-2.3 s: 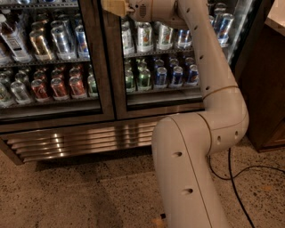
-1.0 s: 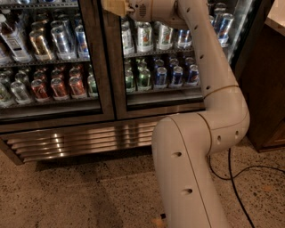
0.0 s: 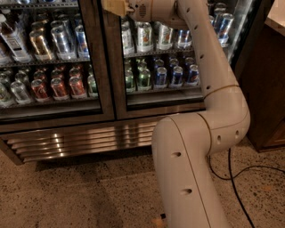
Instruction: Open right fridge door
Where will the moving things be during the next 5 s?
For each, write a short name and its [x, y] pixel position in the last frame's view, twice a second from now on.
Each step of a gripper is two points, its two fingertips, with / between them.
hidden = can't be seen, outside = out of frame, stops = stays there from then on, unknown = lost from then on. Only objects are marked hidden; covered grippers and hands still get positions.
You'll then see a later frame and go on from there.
robot gripper with yellow fingers: [104, 4]/[106, 1] [100, 6]/[104, 0] [96, 11]/[100, 0] [96, 14]/[99, 0] [96, 14]/[99, 0] [95, 14]/[99, 0] [95, 15]/[99, 0] [90, 10]/[95, 0] [92, 5]/[96, 0] [95, 4]/[97, 0] [95, 9]/[98, 0]

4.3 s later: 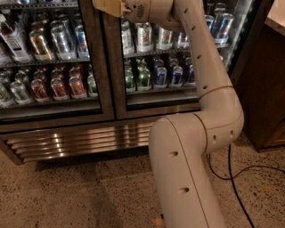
robot gripper with yellow fingers: [94, 3]/[97, 0] [95, 8]/[97, 0] [95, 13]/[98, 0] [95, 14]/[98, 0] [94, 9]/[97, 0] [93, 4]/[96, 0] [93, 3]/[95, 0] [93, 3]/[96, 0] [95, 2]/[98, 0] stops

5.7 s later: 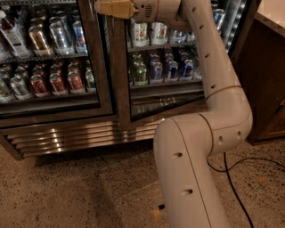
robot gripper with yellow fingers: [97, 7]/[101, 0] [104, 10]/[107, 0] [104, 13]/[106, 0] [104, 13]/[106, 0] [106, 15]/[106, 0] [106, 16]/[106, 0] [107, 16]/[107, 0] [108, 16]/[108, 0] [108, 16]/[108, 0] stops

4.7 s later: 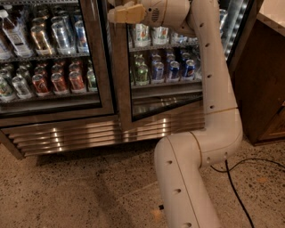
robot gripper with yellow fingers: [110, 16]/[110, 0] [111, 16]/[110, 0] [121, 18]/[121, 2] [137, 20]/[137, 4] [153, 22]/[153, 5] [152, 19]/[152, 2] [151, 10]/[151, 0] [141, 2]/[143, 0] [139, 0]/[141, 0] [131, 3]/[135, 0] [100, 22]/[109, 13]

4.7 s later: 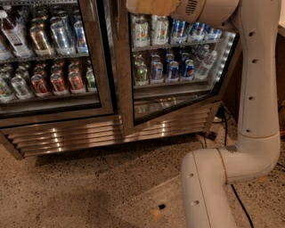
robot gripper with yellow fingers: [129, 4]/[134, 0] [85, 31]/[97, 20] [42, 58]/[60, 39] [38, 70]/[60, 54] [35, 82]/[60, 68] [29, 94]/[52, 85] [22, 98]/[44, 92] [17, 97]/[38, 92] [18, 97]/[38, 92] [20, 96]/[38, 92] [24, 97]/[41, 93]

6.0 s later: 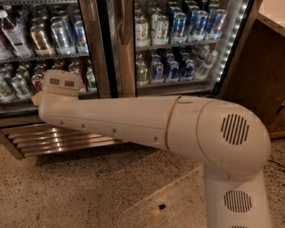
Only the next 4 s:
robot gripper with yellow fingers: [36, 99]/[52, 95] [60, 99]/[77, 94] [78, 98]/[91, 93] [87, 100]/[99, 96] [96, 104]/[106, 100] [104, 107]/[113, 103] [109, 107]/[118, 103] [112, 106]/[121, 102] [119, 104]/[126, 100]

